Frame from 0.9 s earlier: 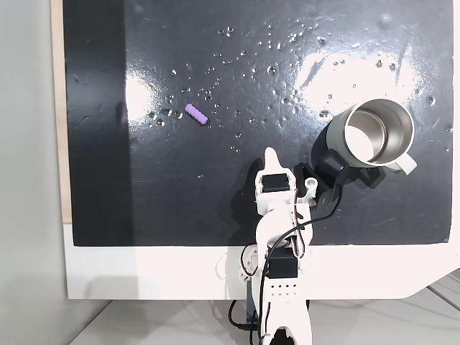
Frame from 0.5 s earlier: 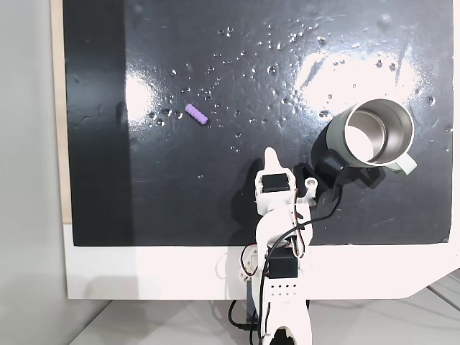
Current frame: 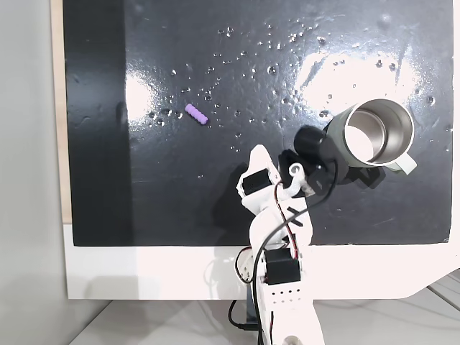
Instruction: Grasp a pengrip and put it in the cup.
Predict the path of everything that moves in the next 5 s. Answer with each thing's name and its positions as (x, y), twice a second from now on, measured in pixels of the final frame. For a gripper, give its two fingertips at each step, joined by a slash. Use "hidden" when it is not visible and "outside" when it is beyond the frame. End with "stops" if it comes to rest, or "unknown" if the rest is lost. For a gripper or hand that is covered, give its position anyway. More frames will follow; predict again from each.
gripper: (264, 146)/(264, 146) (249, 121)/(249, 121) (230, 103)/(230, 103) (224, 91)/(224, 91) (214, 92)/(199, 88) (204, 97)/(177, 98) (203, 114)/(174, 125) (213, 106)/(183, 120) (209, 114)/(181, 130) (206, 112)/(204, 113) (208, 105)/(207, 105)

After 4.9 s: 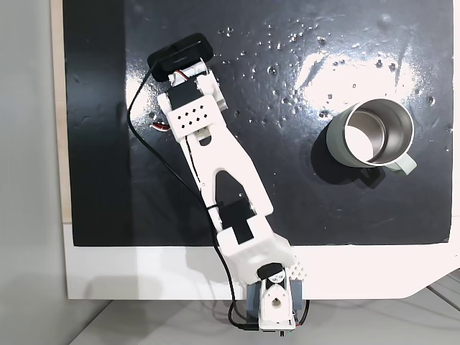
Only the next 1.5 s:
gripper: (208, 110)/(207, 111) (260, 100)/(258, 100) (342, 112)/(340, 112) (383, 130)/(381, 129)

